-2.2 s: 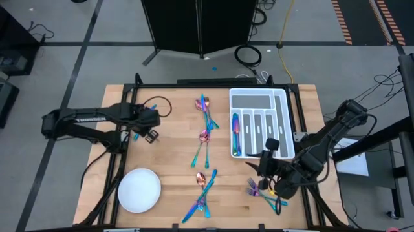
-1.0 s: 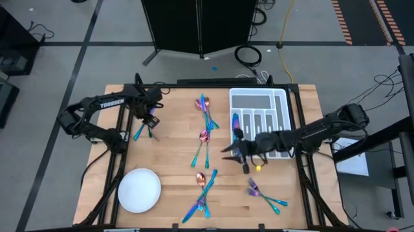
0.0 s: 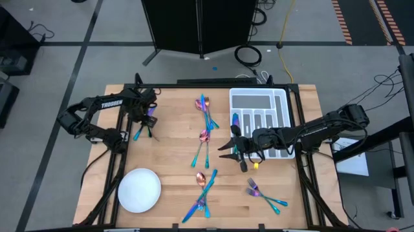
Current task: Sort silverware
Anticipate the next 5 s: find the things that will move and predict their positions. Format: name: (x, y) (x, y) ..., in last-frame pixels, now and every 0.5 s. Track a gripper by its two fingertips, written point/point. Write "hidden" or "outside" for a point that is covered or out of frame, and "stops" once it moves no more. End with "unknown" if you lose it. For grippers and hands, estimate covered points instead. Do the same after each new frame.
iridescent knife: (145, 122) (145, 122) (145, 122) (145, 122) (145, 125) (142, 131) (142, 131) (142, 130) (142, 130) (142, 131) (140, 135)
robot's left gripper: (138, 122)/(144, 125) (140, 124)/(145, 126) (142, 125)/(146, 127) (143, 125)/(145, 127) (140, 130)/(142, 131) (138, 134)/(141, 135) (139, 132)/(141, 133) (138, 131)/(143, 133) (141, 132)/(144, 133) (142, 132)/(143, 133) (135, 139)/(137, 139)

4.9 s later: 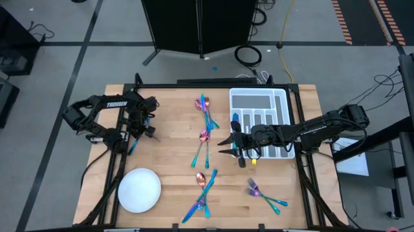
iridescent knife: (140, 135) (139, 136) (139, 136) (139, 136) (139, 136) (139, 136) (139, 137) (139, 138) (140, 139) (142, 141) (151, 144)
robot's left gripper: (136, 139)/(137, 139) (136, 138)/(137, 139) (136, 135)/(140, 137) (138, 133)/(143, 136) (135, 136)/(140, 138) (135, 138)/(139, 141) (136, 141)/(137, 141) (136, 143)/(137, 143) (133, 136)/(134, 136) (138, 142)/(139, 142) (150, 143)/(151, 143)

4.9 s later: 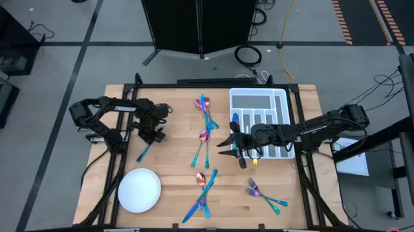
iridescent knife: (151, 144) (153, 144) (170, 140) (175, 138) stops
robot's left gripper: (149, 143)/(150, 143) (152, 144)/(153, 144) (169, 136)/(170, 137) (178, 131)/(179, 132) (178, 131)/(179, 135) (178, 135)/(180, 138) (175, 136)/(177, 140) stops
robot's right gripper: (218, 152)/(217, 147) (217, 151)/(216, 146) (215, 142)/(215, 136) (214, 131)/(214, 126) (211, 132)/(211, 127) (221, 121)/(221, 116) (224, 114)/(224, 109) stops

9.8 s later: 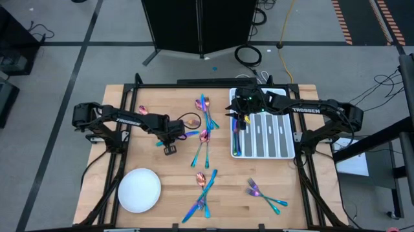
robot's left gripper: (171, 140)/(171, 140) (171, 140)/(171, 140) (172, 141)/(172, 141) (173, 139)/(173, 139) (168, 139)/(168, 139) (164, 129)/(165, 132) (164, 128)/(165, 130) (164, 128)/(165, 130) (167, 137)/(167, 139) stops
robot's right gripper: (225, 114)/(225, 110) (225, 114)/(225, 110) (218, 120)/(218, 116) (199, 135)/(198, 130) (181, 142)/(180, 137) (175, 144)/(174, 139) (175, 143)/(175, 139) (176, 142)/(176, 138) (177, 140)/(177, 139) stops

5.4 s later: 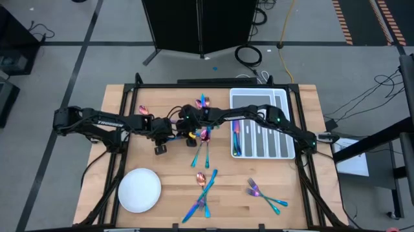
robot's left gripper: (165, 140)/(165, 142) (169, 138)/(169, 141) (167, 135)/(168, 141) (165, 138)/(166, 144) (164, 140)/(164, 141) (164, 142)/(164, 142) (165, 143)/(165, 143) (169, 136)/(169, 136) (169, 131)/(169, 131) (176, 132)/(175, 137) (179, 138)/(176, 142)
robot's right gripper: (176, 136)/(176, 136) (181, 133)/(181, 133) (182, 134)/(182, 134) (183, 134)/(183, 134) (183, 134)/(183, 134) (190, 134)/(190, 134) (193, 129)/(193, 129) (196, 120)/(196, 120) (203, 128)/(203, 128) (201, 141)/(201, 141) (205, 143)/(205, 143)

